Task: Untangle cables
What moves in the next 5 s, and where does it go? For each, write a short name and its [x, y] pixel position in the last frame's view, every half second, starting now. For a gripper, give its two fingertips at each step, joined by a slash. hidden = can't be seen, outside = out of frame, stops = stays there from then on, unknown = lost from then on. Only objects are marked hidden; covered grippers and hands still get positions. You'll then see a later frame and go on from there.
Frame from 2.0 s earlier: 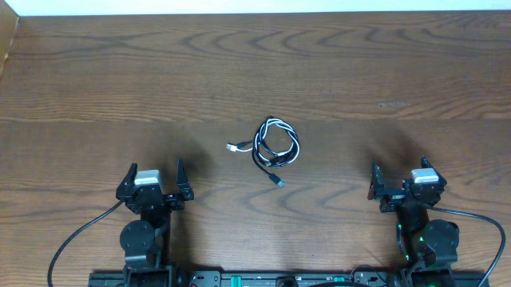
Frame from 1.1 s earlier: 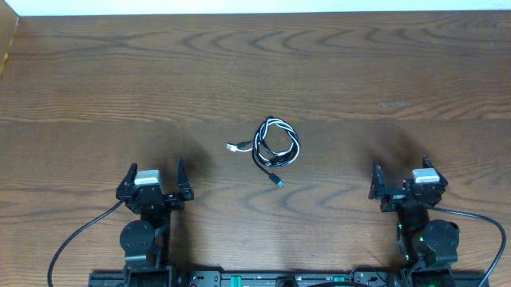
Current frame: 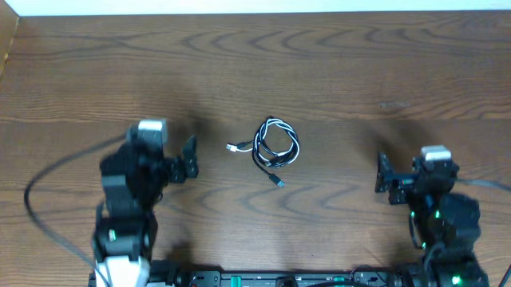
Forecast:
black cable: [271, 148] [271, 148] [271, 148] [271, 148] [269, 151] [275, 151] [285, 149] [293, 149] [301, 149] [300, 148] [288, 146]
white cable: [272, 142] [272, 142] [272, 142] [272, 142] [271, 145] [277, 144] [288, 142] [295, 141] [302, 141] [300, 142] [295, 146]
robot's left gripper: [156, 134]/[197, 138] [228, 108]/[261, 117] [259, 122]/[288, 130] [248, 125]/[267, 129] [248, 139]/[261, 142] [252, 144]/[262, 145] [273, 141]/[274, 141] [287, 129]/[289, 129] stops
robot's right gripper: [379, 151]/[426, 147] [350, 127]/[389, 118] [334, 134]/[357, 128] [338, 132]/[354, 130] [338, 133]/[356, 131] [340, 132]/[357, 131] [341, 130]/[356, 131] [320, 115]/[329, 116] [290, 113]/[297, 117] [292, 116]/[292, 116] [313, 124]/[313, 124]

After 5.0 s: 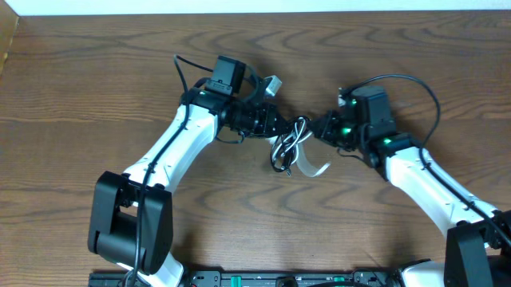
black cable: [288, 146] [282, 142] [291, 137] [296, 131] [295, 129] [293, 126] [293, 123] [298, 120] [343, 144] [351, 151] [324, 148]
white cable: [295, 146] [288, 131] [295, 128] [299, 124] [297, 122] [294, 120] [290, 116] [299, 115] [333, 135] [338, 142] [321, 146]
robot's left gripper: [289, 129]/[290, 129] [284, 125]/[285, 125] [294, 118]/[295, 118] [300, 116]/[300, 116] [301, 113]/[301, 112] [298, 109]/[298, 109] [298, 104]/[299, 103] [298, 104]/[298, 103] [285, 111]/[285, 110] [268, 111]/[270, 110] [281, 117]/[293, 118]
robot's right gripper: [313, 124]/[313, 124] [359, 105]/[359, 105] [324, 118]/[336, 122] [306, 114]/[316, 116] [302, 116]/[311, 116] [310, 116]/[317, 117] [291, 125]/[296, 125] [309, 124]/[309, 124] [362, 157]/[362, 157] [353, 150]/[358, 152] [357, 141]/[377, 150]

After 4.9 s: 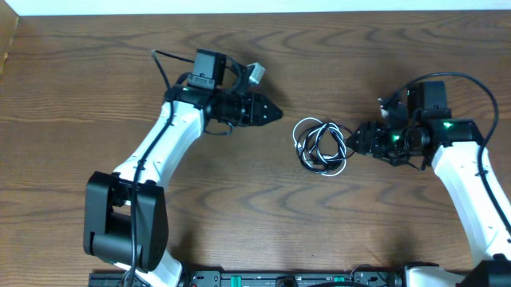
black cable: [323, 148] [325, 149] [325, 149] [328, 124] [325, 108] [312, 113] [286, 113] [276, 117] [280, 123] [291, 119] [292, 118]
white cable: [321, 146] [322, 147] [322, 148] [326, 123] [325, 106] [315, 110] [291, 111] [283, 113] [288, 119] [290, 124] [297, 125]
robot's left gripper: [275, 116]/[285, 116] [314, 117]/[332, 127] [319, 145]/[329, 151] [320, 135]/[321, 136] [320, 97]/[322, 98] [314, 111]/[315, 112] [285, 108]/[287, 108] [278, 110]/[280, 110] [282, 109]/[283, 109] [268, 102]/[270, 102] [270, 110]/[271, 110]
robot's right gripper: [350, 142]/[369, 150] [380, 142]/[400, 154] [380, 144]/[401, 156] [380, 145]/[401, 156] [380, 145]/[401, 157] [363, 132]/[382, 140] [326, 112]/[342, 113] [313, 104]/[328, 105] [313, 130]/[313, 130] [352, 138]/[352, 138] [384, 126]/[384, 126]

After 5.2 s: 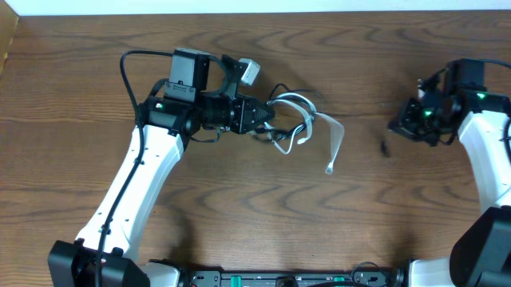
black cable: [291, 120] [257, 118] [266, 118] [273, 119] [307, 117] [306, 118] [305, 119] [308, 122] [316, 124] [323, 125] [307, 124]
white cable: [301, 124] [260, 120] [269, 118] [279, 117] [314, 121] [314, 119] [315, 117] [315, 121] [317, 127] [342, 151] [333, 143]
robot's left gripper: [271, 113]/[272, 113] [275, 111]/[276, 111] [277, 103]/[277, 102] [277, 102]/[277, 102] [240, 94]/[241, 94] [254, 108]/[266, 107] [286, 123]/[301, 125] [295, 118]/[296, 118] [279, 103]/[280, 103] [266, 93]/[267, 93] [248, 102]/[254, 102]
robot's right gripper: [393, 125]/[394, 126] [355, 106]/[368, 109] [287, 99]/[301, 96] [280, 101]/[282, 101] [338, 117]/[339, 117] [321, 113]/[321, 113] [318, 114]/[318, 114] [331, 128]/[332, 129] [348, 134]/[359, 138] [367, 137]/[388, 144] [329, 125]/[351, 129]

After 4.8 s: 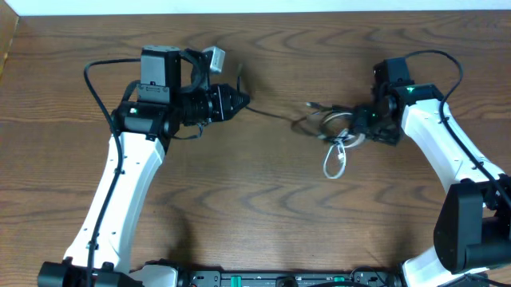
black cable: [315, 122] [291, 129] [291, 129] [291, 128] [291, 128] [293, 129] [298, 134] [304, 139] [303, 142] [295, 142] [286, 154]
white cable: [341, 143] [317, 143] [322, 142] [326, 141] [326, 140] [326, 141] [332, 146] [339, 152] [340, 151] [332, 140] [323, 134]
robot's left gripper: [248, 99]/[249, 99] [253, 101]/[264, 101] [297, 110]/[308, 114] [310, 129]/[322, 135] [310, 129]/[319, 133] [301, 128]/[310, 132] [297, 120]/[305, 124] [315, 139]/[323, 144] [323, 139]/[335, 148] [322, 145]/[323, 146] [311, 125]/[312, 126]
robot's right gripper: [349, 129]/[373, 135] [327, 120]/[351, 125] [359, 125]/[387, 134] [360, 127]/[389, 135] [357, 127]/[387, 135] [357, 127]/[388, 135] [356, 127]/[388, 135] [356, 127]/[388, 135] [357, 126]/[388, 133] [358, 127]/[383, 133] [329, 116]/[345, 118]

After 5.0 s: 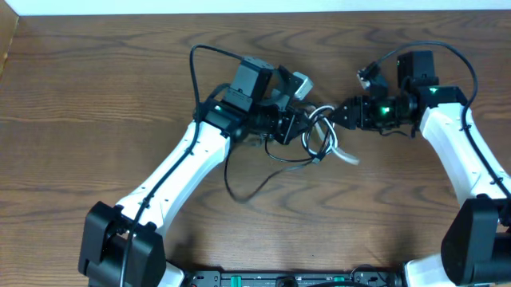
black cable: [286, 154] [289, 149] [297, 148] [300, 150] [300, 150] [298, 150] [295, 151] [293, 153] [291, 155] [282, 141] [264, 129]
white cable: [323, 134] [320, 123] [331, 122] [339, 124] [339, 124] [338, 125] [336, 127] [319, 120] [301, 112] [289, 98] [267, 86]
robot's left gripper: [311, 125]/[312, 126] [304, 106]/[305, 107] [265, 65]/[266, 65] [261, 72]/[264, 73] [316, 109]/[327, 114] [322, 128]/[333, 133] [317, 131]/[318, 132] [320, 114]/[321, 114] [316, 107]/[317, 107] [295, 79]/[296, 79] [279, 66]/[280, 67]
robot's right gripper: [329, 116]/[345, 118] [312, 121]/[329, 122] [343, 125]/[358, 131] [343, 118]/[359, 123] [356, 112]/[376, 122] [355, 118]/[376, 127] [356, 121]/[375, 129] [328, 114]/[343, 117] [311, 116]/[325, 120] [306, 118]/[316, 123] [305, 102]/[316, 101]

